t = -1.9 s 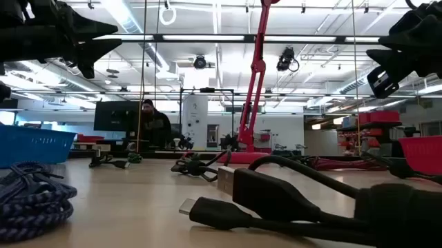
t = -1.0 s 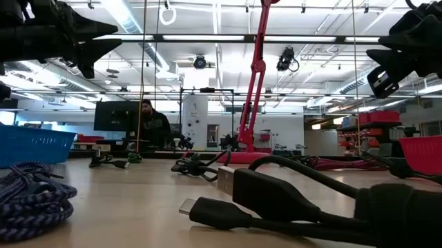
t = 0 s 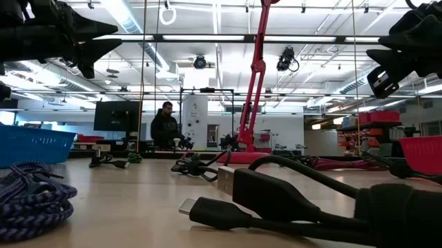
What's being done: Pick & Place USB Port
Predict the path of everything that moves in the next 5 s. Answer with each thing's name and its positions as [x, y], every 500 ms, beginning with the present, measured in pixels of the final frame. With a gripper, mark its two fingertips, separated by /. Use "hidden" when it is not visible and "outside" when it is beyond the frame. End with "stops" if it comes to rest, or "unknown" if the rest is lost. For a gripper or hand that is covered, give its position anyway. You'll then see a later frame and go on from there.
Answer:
robot's left gripper: [122, 42]/[119, 31] [122, 42]/[119, 30] [122, 40]/[118, 29] [122, 40]/[118, 28] [124, 77]/[127, 69] [138, 102]/[146, 99] [146, 130]/[154, 127] [125, 136]/[134, 134] [120, 151]/[130, 150] [131, 161]/[142, 159] [134, 163]/[134, 163]
robot's right gripper: [379, 44]/[369, 54] [359, 52]/[352, 60] [354, 56]/[348, 62] [361, 8]/[354, 17] [346, 27]/[344, 35] [334, 29]/[332, 36] [330, 31]/[328, 36] [330, 29]/[329, 34] [332, 24]/[330, 30] stops

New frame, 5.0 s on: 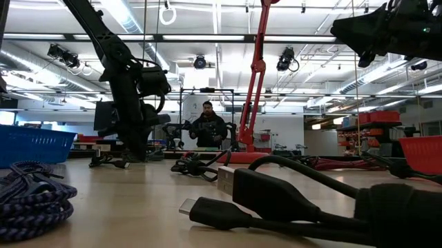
green cable bundle: [143, 156] [123, 141] [73, 90] [48, 93] [33, 104] [26, 113] [31, 120] [36, 127] stops
robot's left gripper: [134, 163]/[134, 163] [119, 136]/[119, 136] [72, 88]/[73, 88] [48, 94]/[49, 94] [18, 103]/[19, 103] [12, 114]/[12, 114] [6, 114]/[17, 117] [16, 110]/[30, 113] [88, 60]/[91, 41] [63, 111]/[56, 95] [147, 91]/[147, 89]
robot's right gripper: [332, 24]/[330, 30] [329, 32]/[328, 38] [327, 41]/[327, 46] [327, 42]/[326, 47] [327, 42]/[326, 47] [327, 42]/[326, 47] [327, 42]/[326, 47] [327, 42]/[326, 47] [327, 42]/[326, 47] [325, 61]/[324, 65] [330, 104]/[328, 105]

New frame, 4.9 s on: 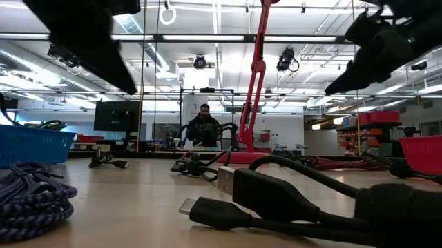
red cable bundle: [347, 164] [347, 164] [347, 164] [347, 164] [335, 138] [307, 74] [279, 10] [269, 6] [256, 4] [245, 4] [215, 13]
robot's left gripper: [137, 93]/[136, 89] [159, 90]/[162, 90] [160, 90]/[163, 91] [160, 90]/[164, 90] [168, 84]/[172, 83] [179, 74]/[185, 72] [224, 15]/[231, 11] outside outside outside [239, 10]/[239, 8]
robot's right gripper: [327, 92]/[325, 94] [344, 140]/[338, 138] [346, 154]/[336, 148] [343, 171]/[334, 164] [339, 172]/[339, 172] [325, 103]/[324, 102] outside outside outside outside outside

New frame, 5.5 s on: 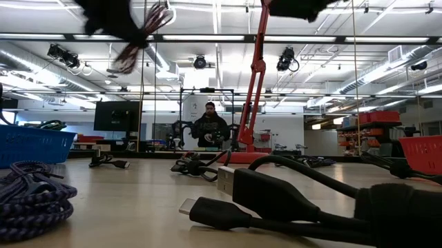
red cable bundle: [142, 38] [95, 60] [48, 83] [33, 101] [40, 116] [46, 129] stops
robot's left gripper: [142, 46]/[143, 45] [67, 72]/[68, 72] [37, 94]/[39, 94] [22, 105]/[24, 105] [19, 111]/[21, 111] [11, 110]/[29, 113] [59, 97]/[74, 97] [133, 66]/[143, 63] [160, 68]/[167, 65] stops
robot's right gripper: [269, 9]/[270, 15] [282, 27]/[283, 32] [283, 26]/[284, 31] [283, 26]/[284, 31] [283, 26]/[284, 31] [283, 26]/[284, 31] [283, 26]/[284, 32] [282, 43]/[282, 46] [308, 106]/[305, 102] [320, 146]/[312, 142] [318, 161]/[307, 154]

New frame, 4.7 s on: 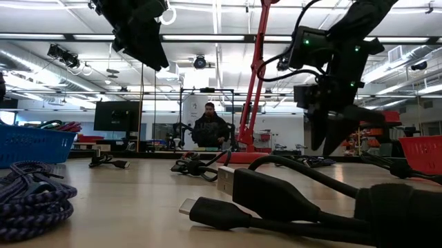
dark purple cable bundle: [312, 162] [313, 162] [315, 159] [299, 127] [222, 33] [214, 24] [205, 15] [197, 8] [189, 9] [148, 40] [74, 56]
robot's left gripper: [160, 69]/[166, 66] [160, 69]/[166, 66] [158, 74]/[164, 72] [160, 73]/[167, 70] [180, 54]/[187, 51] [200, 32]/[204, 26] [200, 22]/[201, 14] outside [206, 1]/[206, 0] [167, 52]/[167, 51] [82, 67]/[82, 67]
robot's right gripper: [324, 156]/[314, 151] [316, 166]/[305, 159] [309, 170]/[308, 169] [291, 131]/[291, 131] outside outside outside outside outside outside [218, 24]/[218, 27]

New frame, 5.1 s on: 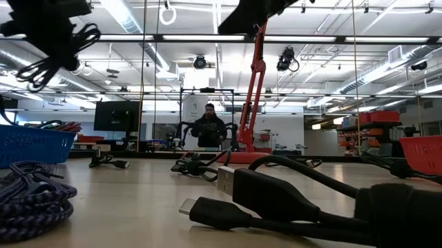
dark purple cable bundle: [58, 58] [39, 71] [30, 86] [27, 92] [26, 97] [28, 100] [30, 106] [38, 123] [40, 126] stops
robot's left gripper: [71, 68]/[72, 68] [32, 99]/[34, 100] [30, 102]/[31, 103] [25, 109]/[27, 109] [29, 107]/[35, 108] [32, 106]/[38, 107] [33, 106]/[41, 107] [52, 104]/[64, 105] [48, 98]/[48, 85] outside outside
robot's right gripper: [220, 31]/[220, 34] [224, 44]/[224, 46] [229, 37]/[229, 39] [230, 37]/[230, 39] [229, 34]/[229, 36] [229, 34]/[229, 37] [230, 35]/[229, 37] [230, 36]/[230, 38] [231, 37]/[231, 39] [229, 21]/[228, 25] [225, 15]/[225, 18]

